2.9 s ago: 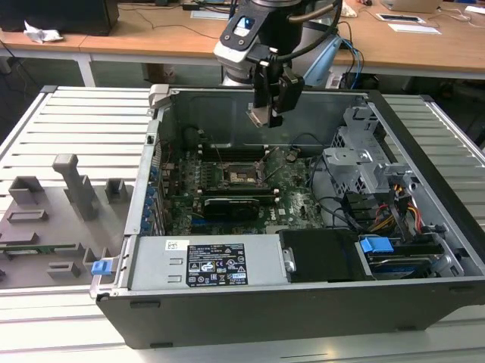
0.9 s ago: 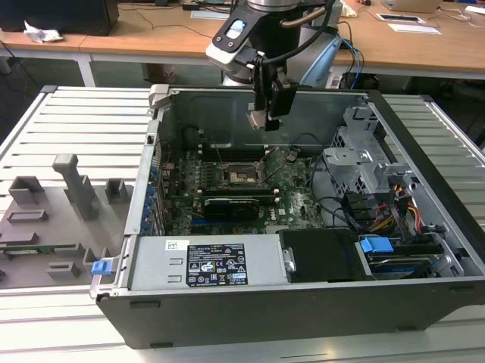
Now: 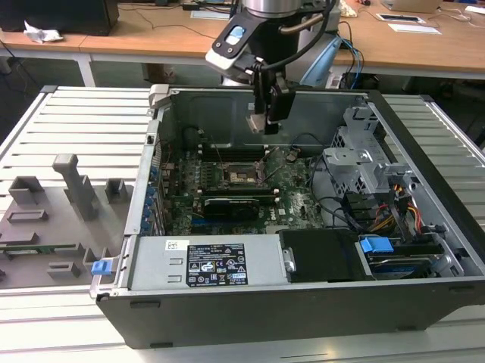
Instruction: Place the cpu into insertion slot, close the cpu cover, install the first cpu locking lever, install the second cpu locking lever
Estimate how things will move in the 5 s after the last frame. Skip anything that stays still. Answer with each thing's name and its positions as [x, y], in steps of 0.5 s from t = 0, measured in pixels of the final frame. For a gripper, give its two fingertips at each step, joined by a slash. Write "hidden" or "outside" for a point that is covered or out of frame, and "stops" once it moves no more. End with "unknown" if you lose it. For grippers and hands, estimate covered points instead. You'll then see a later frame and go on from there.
square metallic CPU chip: [263, 123] [262, 124] [261, 126] [257, 129] [256, 130] [256, 131] [256, 132] [255, 134] [255, 135] stops
gripper: [270, 134]/[262, 118] [269, 136]/[262, 120] [267, 138]/[262, 122] [261, 140]/[257, 123] [260, 141]/[256, 124] [260, 143]/[255, 126] [259, 144]/[255, 128] [259, 146]/[255, 130] stops

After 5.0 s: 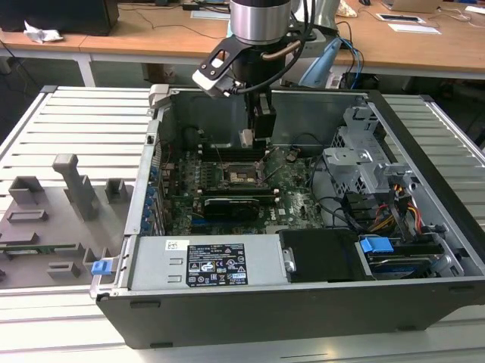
square metallic CPU chip: [255, 138] [255, 139] [254, 141] [252, 143] [251, 146] [249, 148] [249, 151] [248, 153] [247, 154] [246, 157] [245, 159]
gripper: [259, 150]/[254, 133] [259, 151]/[254, 134] [257, 152]/[253, 136] [255, 154]/[251, 138] [253, 157]/[249, 141] [252, 160]/[249, 144] [252, 162]/[248, 146] [251, 164]/[248, 147] [250, 166]/[247, 149] [249, 169]/[246, 153] [248, 170]/[245, 154]

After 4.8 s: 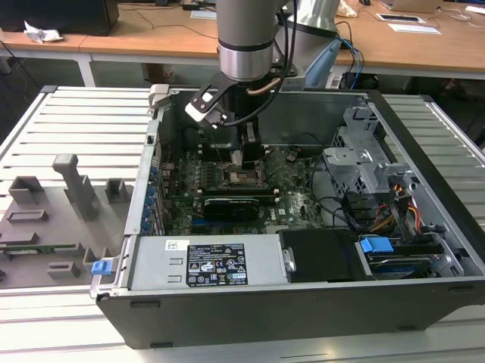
square metallic CPU chip: [246, 158] [245, 160] [244, 162] [243, 164] [243, 165] [243, 168] [242, 169] stops
gripper: [248, 170]/[245, 154] [247, 171]/[244, 155] [246, 173]/[243, 157] [245, 175]/[243, 159] [245, 175]/[242, 160] [244, 178]/[242, 162] [244, 179]/[242, 164] [244, 182]/[242, 166] stops

